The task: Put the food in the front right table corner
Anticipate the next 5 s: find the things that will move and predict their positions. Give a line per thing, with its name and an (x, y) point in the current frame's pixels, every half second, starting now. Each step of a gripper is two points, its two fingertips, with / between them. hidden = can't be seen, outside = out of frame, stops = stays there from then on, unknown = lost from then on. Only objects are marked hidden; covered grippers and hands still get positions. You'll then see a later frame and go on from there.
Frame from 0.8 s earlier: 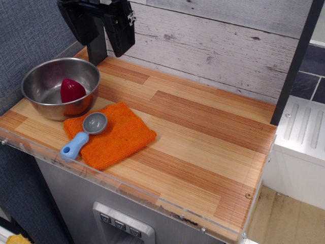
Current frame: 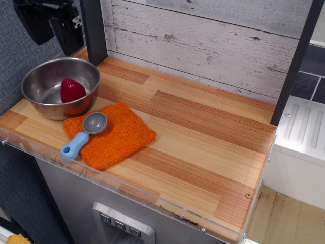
dark red toy food: (73, 93) (73, 93) (73, 93) (71, 94) (100, 109) (137, 127) (173, 145) (196, 167) (201, 181) (197, 180) (197, 180)
black robot gripper: (41, 43)/(71, 54) (36, 59)/(65, 71) (39, 75)/(67, 87) (54, 92)/(80, 101) (86, 108)/(113, 119) (122, 123)/(150, 139) (158, 139)/(188, 158) (182, 158)/(211, 182) (186, 167)/(216, 195) (149, 121)/(186, 144) (118, 79)/(159, 96)

